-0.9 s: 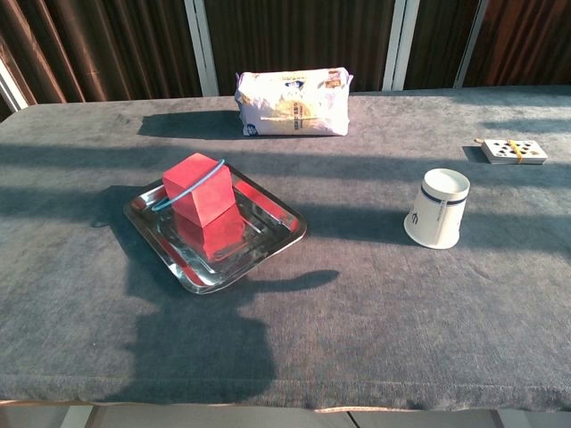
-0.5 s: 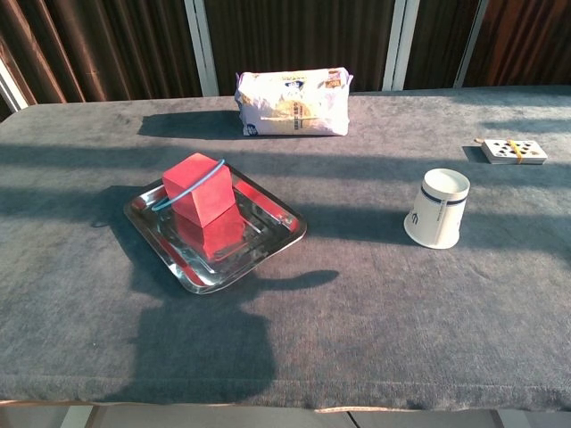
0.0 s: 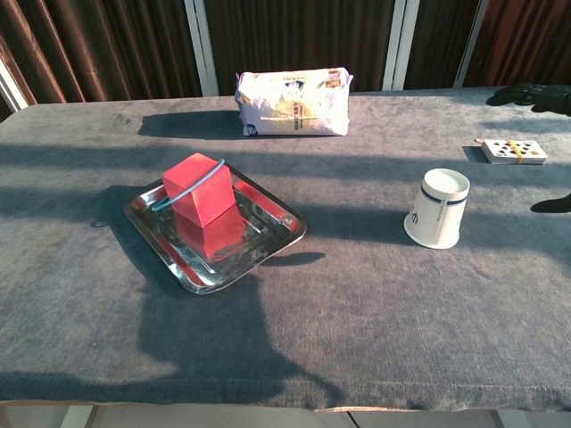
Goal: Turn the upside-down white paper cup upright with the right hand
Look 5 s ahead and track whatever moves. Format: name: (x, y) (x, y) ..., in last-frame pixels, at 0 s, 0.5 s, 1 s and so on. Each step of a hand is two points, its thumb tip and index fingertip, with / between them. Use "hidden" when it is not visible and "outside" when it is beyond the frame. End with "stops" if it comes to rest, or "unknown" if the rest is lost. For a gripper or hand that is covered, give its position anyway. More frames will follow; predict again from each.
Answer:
white paper cup: (437, 210) (437, 210) (438, 204) (436, 195) (431, 202) (449, 229) (454, 226) (458, 225) (446, 213) (443, 199) (468, 210)
right robot hand: (532, 209)/(487, 103) (455, 221)/(414, 141) (437, 213)/(417, 165) (425, 200)/(419, 172) (428, 201)/(418, 176) (455, 231)/(428, 202) (470, 234)/(426, 176) (463, 244)/(421, 187) (439, 235)/(422, 199) (437, 217)/(438, 183) (464, 230)/(469, 195)

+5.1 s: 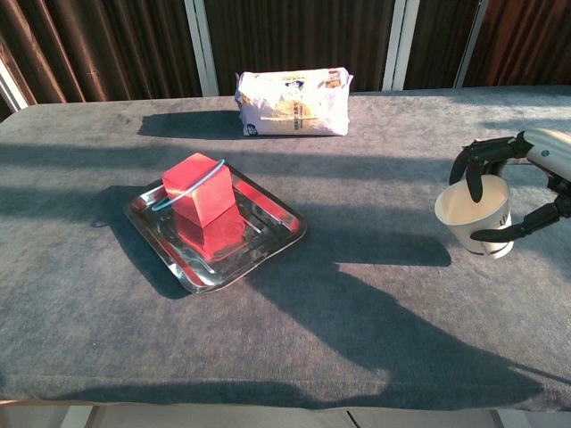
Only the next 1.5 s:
white paper cup: (476, 216) (497, 231) (516, 232) (516, 232)
right robot hand: (471, 235)/(476, 201) (492, 255)/(483, 213) (515, 253)/(472, 160) outside

